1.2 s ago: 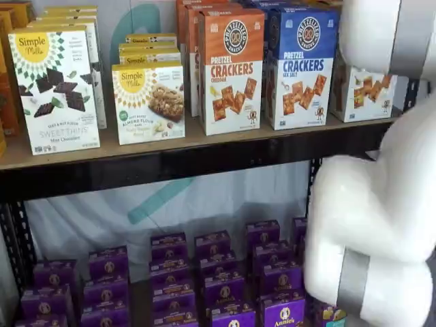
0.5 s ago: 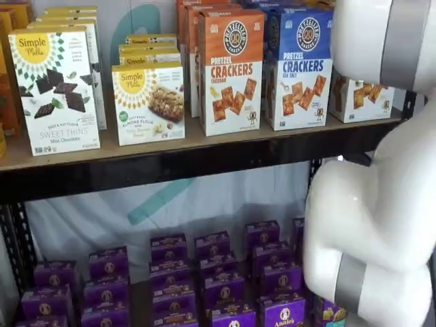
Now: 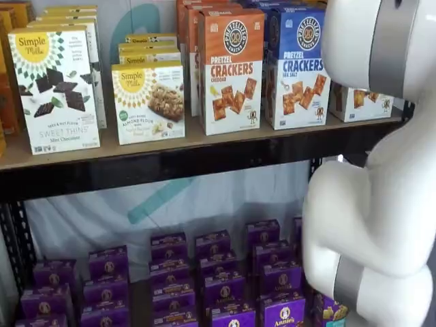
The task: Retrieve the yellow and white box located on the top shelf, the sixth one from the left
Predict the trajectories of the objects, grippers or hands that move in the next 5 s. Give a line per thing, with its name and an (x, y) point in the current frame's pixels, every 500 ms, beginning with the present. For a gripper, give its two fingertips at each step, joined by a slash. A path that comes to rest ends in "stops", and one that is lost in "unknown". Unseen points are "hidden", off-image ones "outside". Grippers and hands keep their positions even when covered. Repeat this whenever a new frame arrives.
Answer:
robot gripper: (339, 65)/(413, 63) (347, 57)/(419, 55) (354, 46)/(424, 43) (355, 41)/(423, 38) (354, 38)/(421, 36) (354, 37)/(419, 35) (354, 37)/(417, 35) (356, 37)/(413, 35) (357, 38)/(413, 35) (359, 38)/(413, 35) (362, 37)/(415, 35)

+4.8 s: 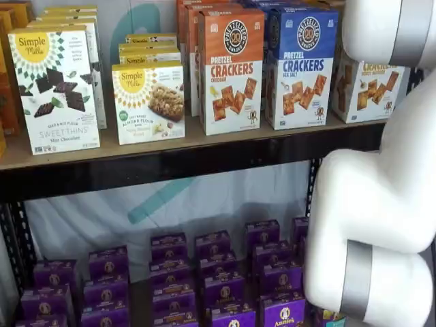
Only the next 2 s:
yellow and white pretzel crackers box: (373, 65) (377, 63) (381, 67) (386, 82) (386, 96)
robot gripper: (360, 38)/(414, 35) (364, 36)/(418, 33) (369, 40)/(424, 37) (375, 51)/(432, 49) (375, 64)/(435, 61)

